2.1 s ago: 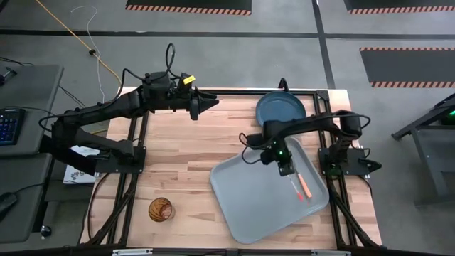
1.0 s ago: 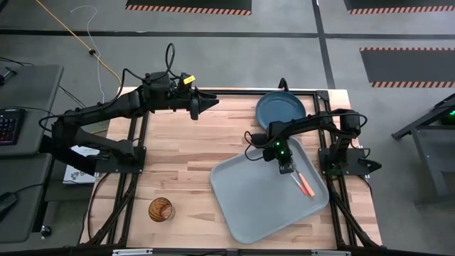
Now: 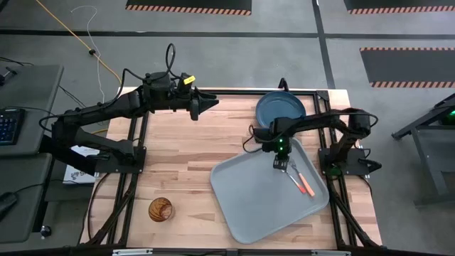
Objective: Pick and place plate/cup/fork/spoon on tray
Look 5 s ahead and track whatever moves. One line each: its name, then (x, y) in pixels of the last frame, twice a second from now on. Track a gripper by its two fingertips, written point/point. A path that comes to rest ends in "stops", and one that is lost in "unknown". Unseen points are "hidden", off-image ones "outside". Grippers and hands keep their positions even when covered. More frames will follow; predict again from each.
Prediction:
robot's right gripper: (284, 162)/(285, 158) (267, 152)/(269, 149) (253, 160)/(253, 159) (251, 174)/(251, 174) (251, 175)/(251, 175) (273, 166)/(273, 166) (276, 167)/(276, 167) (277, 162)/(277, 162) (287, 137)/(287, 137) (299, 119)/(304, 119) (299, 129)/(309, 132)

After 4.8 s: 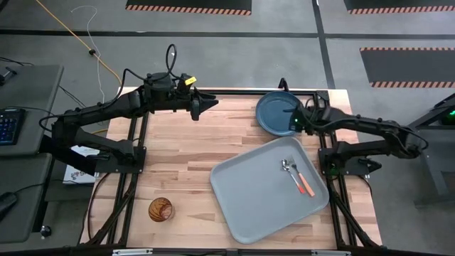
blue plate: (281, 113) (281, 113) (281, 113) (281, 113) (282, 113) (269, 116) (262, 143) (262, 183) (261, 190) (261, 196) (261, 200)
robot's right gripper: (300, 127)/(311, 129) (300, 123)/(310, 128) (298, 117)/(307, 123) (298, 121)/(306, 127) (303, 124)/(303, 125) (305, 110)/(305, 110) (282, 135)/(282, 135) (278, 167)/(278, 167) (277, 174)/(277, 174) (280, 180)/(281, 180) (280, 182)/(283, 180)

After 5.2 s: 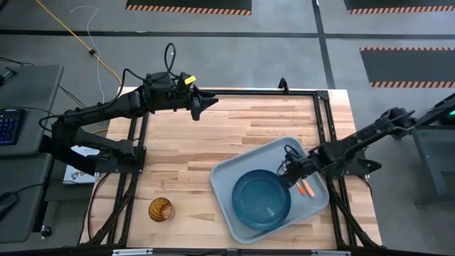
amber cup: (161, 210) (161, 210) (161, 210) (161, 210) (161, 210) (161, 210) (165, 204) (175, 190) (208, 172) (220, 170) (225, 174)
robot's left gripper: (215, 95)/(218, 99) (220, 96)/(219, 99) (196, 125)/(195, 131) (170, 169)/(168, 183) (164, 190)/(162, 203) (164, 194)/(161, 207) (164, 199)/(163, 202) (173, 184)/(173, 184) (217, 160)/(217, 160) (224, 167)/(224, 167) (229, 168)/(229, 169)
robot's right gripper: (284, 180)/(289, 176) (276, 153)/(281, 149) (274, 148)/(279, 143) (275, 148)/(280, 144) (276, 147)/(282, 143) stops

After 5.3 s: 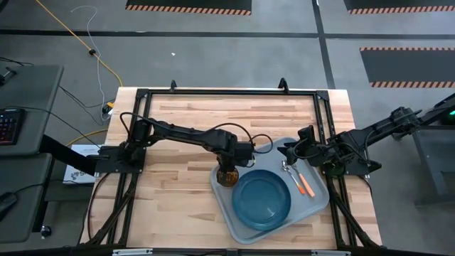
robot's left gripper: (230, 167)/(230, 169) (231, 165)/(230, 171) (235, 160)/(234, 171) (238, 147)/(238, 158) (238, 120)/(239, 130) (205, 109)/(206, 117) (183, 122)/(183, 123) (179, 137)/(179, 137) (173, 137)/(173, 137) (174, 137)/(174, 137) (176, 141)/(176, 141)
robot's right gripper: (278, 148)/(284, 145) (278, 149)/(284, 145) (278, 149)/(284, 145) (278, 149)/(284, 146) (278, 150)/(284, 146) (278, 150)/(283, 145) (276, 153)/(281, 149) (273, 152)/(276, 149) (270, 132)/(270, 131) (292, 136)/(292, 136) (289, 145)/(289, 145)

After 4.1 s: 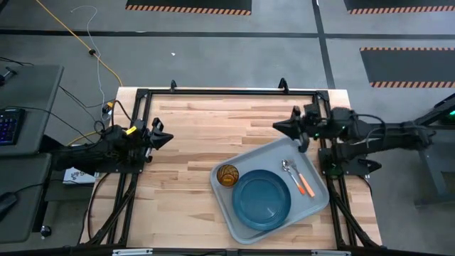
robot's left gripper: (173, 137)/(173, 137) (174, 137)/(174, 137) (176, 143)/(176, 143) (180, 146)/(180, 146) stops
robot's right gripper: (273, 126)/(272, 126) (293, 139)/(293, 139) (287, 146)/(287, 146) (286, 151)/(286, 151) stops

